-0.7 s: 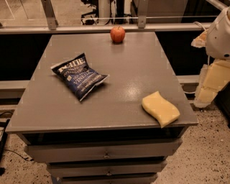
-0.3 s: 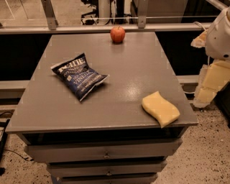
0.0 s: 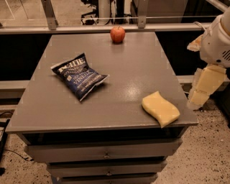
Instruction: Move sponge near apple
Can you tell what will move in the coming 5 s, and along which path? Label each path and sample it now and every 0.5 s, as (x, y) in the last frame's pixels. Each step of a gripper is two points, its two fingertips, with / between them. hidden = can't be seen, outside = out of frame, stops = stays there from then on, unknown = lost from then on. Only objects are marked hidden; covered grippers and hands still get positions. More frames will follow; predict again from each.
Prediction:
yellow sponge: (161, 109) (161, 109) (161, 109) (161, 109) (161, 109) (159, 107) (158, 96) (158, 82) (157, 73) (156, 60) (151, 43)
robot gripper: (192, 107)/(188, 48) (178, 112)/(181, 59) (169, 120)/(175, 71) (162, 129)/(170, 82) (157, 129)/(161, 94) (156, 121)/(159, 98) (156, 107)/(158, 89) (157, 93)/(158, 76) (156, 83)/(157, 67) (155, 71)/(156, 54) (149, 55)/(151, 38)

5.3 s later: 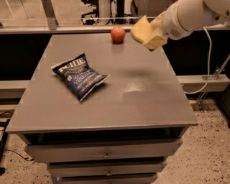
yellow sponge: (147, 33) (142, 26) (140, 23) (139, 27) (139, 32) (138, 34) (135, 36) (135, 39) (136, 45) stops
robot gripper: (145, 45)/(147, 28) (141, 37)/(144, 21) (138, 33)/(141, 19) (137, 35)/(140, 23) (137, 39)/(139, 27) (135, 41)/(138, 30) (133, 43)/(136, 32) (130, 47)/(134, 30) (129, 52)/(133, 28) (132, 51)/(139, 26) (142, 52)/(154, 25)

